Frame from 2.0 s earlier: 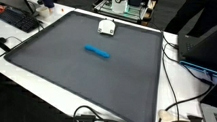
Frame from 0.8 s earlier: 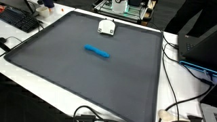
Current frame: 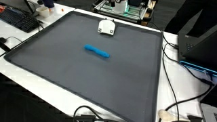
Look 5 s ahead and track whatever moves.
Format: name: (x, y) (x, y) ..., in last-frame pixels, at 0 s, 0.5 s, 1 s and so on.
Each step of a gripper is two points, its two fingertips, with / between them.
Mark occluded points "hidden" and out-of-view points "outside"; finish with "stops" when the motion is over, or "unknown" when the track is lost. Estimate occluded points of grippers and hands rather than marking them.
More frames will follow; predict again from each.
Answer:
white dough scraper: (106, 27) (106, 27) (106, 27) (106, 27) (106, 27) (106, 27) (105, 26) (104, 22) (105, 17) (108, 16) (112, 19)
gripper: (110, 3)/(113, 7) (110, 11)/(112, 16) (111, 16)/(112, 22) (111, 20)/(111, 26) (110, 24)/(109, 28) (108, 27)/(108, 28) (108, 27)/(108, 27) (107, 23)/(107, 23) (107, 16)/(108, 16) (112, 16)/(112, 16) (114, 18)/(115, 18)

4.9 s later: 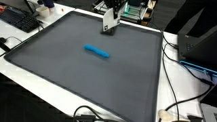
white dough scraper: (112, 19) (112, 20) (111, 21) (109, 30) (107, 39) (104, 48) (103, 51) (102, 52) stops
gripper: (114, 18)/(115, 18) (114, 18)/(115, 18) (114, 19)/(114, 19) (111, 27)/(112, 27) (108, 38)/(109, 38) (106, 44)/(106, 44) (105, 47)/(106, 47) (105, 48)/(105, 48) (105, 49)/(105, 49) stops

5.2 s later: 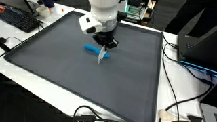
white dough scraper: (102, 54) (103, 52) (104, 50) (103, 47) (100, 45) (99, 45) (99, 47) (99, 49) stops
gripper: (105, 49)/(105, 50) (105, 48)/(106, 48) (106, 46)/(107, 46) (105, 43)/(106, 43) (103, 41)/(103, 41) (101, 41)/(102, 41) (101, 43)/(101, 43) (101, 45)/(101, 45) stops

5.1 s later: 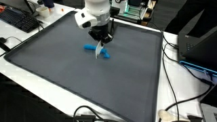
white dough scraper: (99, 49) (100, 47) (99, 45) (97, 42) (94, 42) (94, 43) (95, 45) (95, 46) stops
gripper: (101, 45)/(102, 45) (102, 43)/(102, 43) (102, 41)/(102, 41) (99, 38)/(100, 39) (96, 38)/(97, 38) (96, 39)/(96, 39) (96, 41)/(97, 41) stops

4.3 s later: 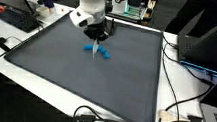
white dough scraper: (96, 47) (96, 46) (96, 45) (97, 43) (96, 40) (94, 39) (92, 42) (90, 46) (90, 48) stops
gripper: (97, 43)/(98, 43) (97, 43)/(98, 43) (98, 42)/(98, 42) (98, 39)/(99, 39) (97, 36)/(98, 36) (95, 35)/(96, 35) (92, 38)/(93, 38) (91, 41)/(91, 41) (90, 43)/(91, 43) stops

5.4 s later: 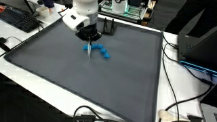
white dough scraper: (89, 48) (87, 46) (86, 44) (86, 35) (86, 26) (92, 19) (101, 15) (106, 18) (106, 21) (106, 24) (106, 25)
gripper: (89, 44)/(90, 44) (87, 42)/(87, 42) (86, 40)/(87, 40) (84, 33)/(85, 34) (89, 23)/(89, 23) (96, 17)/(96, 18) (104, 15)/(105, 16) (109, 18)/(109, 18) (110, 22)/(110, 23) (109, 25)/(109, 25) (109, 26)/(109, 26)

